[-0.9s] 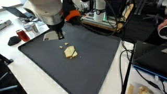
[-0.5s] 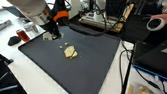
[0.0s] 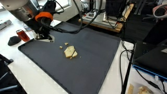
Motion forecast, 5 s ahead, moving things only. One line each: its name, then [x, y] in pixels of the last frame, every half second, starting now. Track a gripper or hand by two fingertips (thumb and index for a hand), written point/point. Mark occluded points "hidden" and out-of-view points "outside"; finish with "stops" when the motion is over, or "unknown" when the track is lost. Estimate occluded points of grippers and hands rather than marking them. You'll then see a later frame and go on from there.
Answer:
white scraper with black markers: [44, 38] [40, 45] [42, 43] [47, 40] [53, 38] [62, 35] [65, 31] [64, 27] [63, 27] [66, 28] [69, 27]
gripper: [51, 39]/[51, 39] [47, 46]/[47, 46] [49, 42]/[49, 42] [53, 39]/[53, 39] [57, 38]/[58, 38] [65, 36]/[66, 36] [72, 33]/[73, 34] [69, 31]/[69, 31] [67, 30]/[67, 30] [68, 32]/[69, 32] [72, 30]/[73, 30]

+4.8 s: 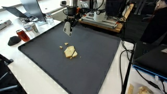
white scraper with black markers: [68, 29] [71, 24] [69, 16] [66, 18] [65, 22] [63, 34] [57, 41] [54, 40] [56, 41] [56, 40] [56, 38]
human hand: outside outside outside [165, 7]/[162, 10] [162, 12]/[158, 18] [165, 15]/[163, 20] outside outside outside outside outside
gripper: [71, 31]/[71, 31] [74, 26]/[74, 26] [72, 18]/[72, 18] [69, 19]/[70, 19] [68, 22]/[68, 22] [66, 33]/[67, 33] [62, 39]/[63, 39] [58, 38]/[59, 38] [62, 38]/[63, 39] [63, 39]/[63, 39] [61, 36]/[61, 37]

